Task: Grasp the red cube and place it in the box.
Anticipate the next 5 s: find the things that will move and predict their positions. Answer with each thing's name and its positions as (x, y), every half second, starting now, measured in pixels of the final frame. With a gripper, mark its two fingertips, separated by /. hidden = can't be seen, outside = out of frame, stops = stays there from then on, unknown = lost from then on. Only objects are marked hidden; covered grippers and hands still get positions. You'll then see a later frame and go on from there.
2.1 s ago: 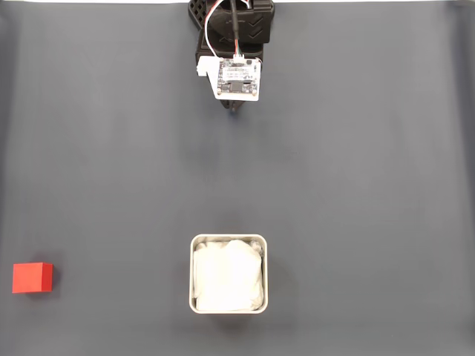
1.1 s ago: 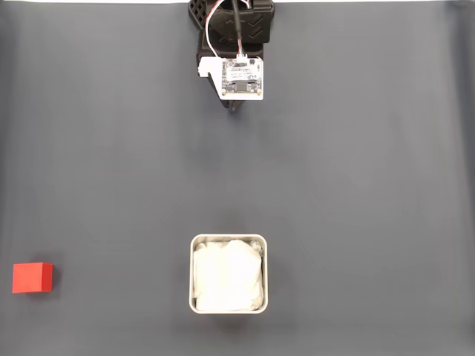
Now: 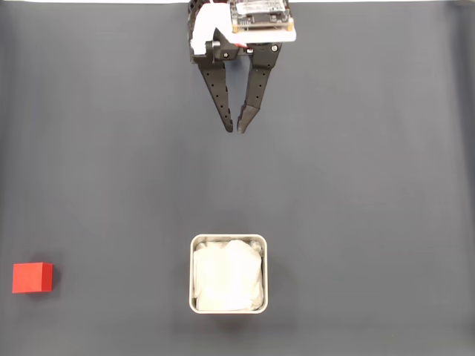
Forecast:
robot gripper: (230, 131)/(240, 133) (213, 133)/(224, 136) (152, 135)/(162, 141) (101, 155)/(111, 163) (70, 186)/(89, 202) (43, 213)/(78, 239) (23, 229)/(66, 261) (15, 240)/(61, 273) (1, 244)/(52, 281) (2, 254)/(57, 291) (7, 257)/(66, 291)

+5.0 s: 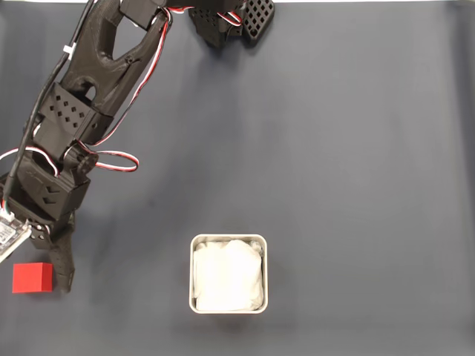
red cube: (33, 277) (33, 277) (33, 277) (33, 277) (39, 282) (42, 283) (46, 285) (52, 288) (47, 288) stops
robot gripper: (7, 257)/(66, 291) (10, 259)/(73, 295) (11, 264)/(72, 301) (11, 270)/(72, 308) (19, 276)/(82, 313) (23, 279)/(88, 313) (28, 281)/(91, 307) (34, 284)/(84, 303) (31, 283)/(66, 302) stops

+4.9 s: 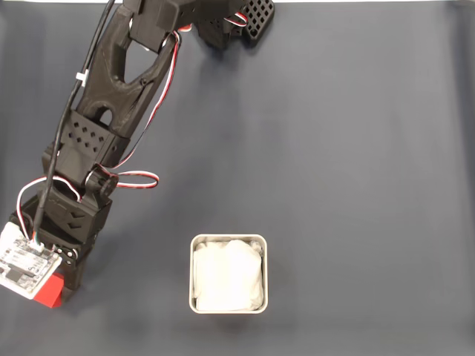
red cube: (46, 288) (53, 296) (94, 294) (137, 284) (175, 279) (217, 268) (227, 264) (230, 269) (230, 270) (230, 271) (225, 271)
robot gripper: (30, 283)/(63, 301) (36, 292)/(73, 309) (75, 292)/(115, 306) (119, 284)/(158, 295) (156, 278)/(197, 288) (197, 269)/(237, 274) (208, 266)/(248, 270) (211, 271)/(252, 276) (211, 271)/(252, 276) (211, 272)/(251, 277) (212, 272)/(304, 262)

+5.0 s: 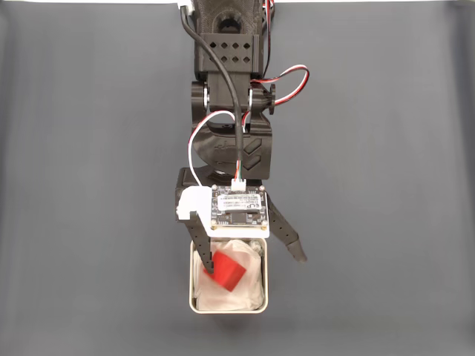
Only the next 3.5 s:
robot gripper: (212, 272)/(304, 262) (212, 272)/(310, 256) (211, 270)/(298, 261) (214, 245)/(271, 245) (222, 183)/(252, 184) (228, 131)/(236, 133) (228, 121)/(235, 123) (227, 110)/(234, 113)

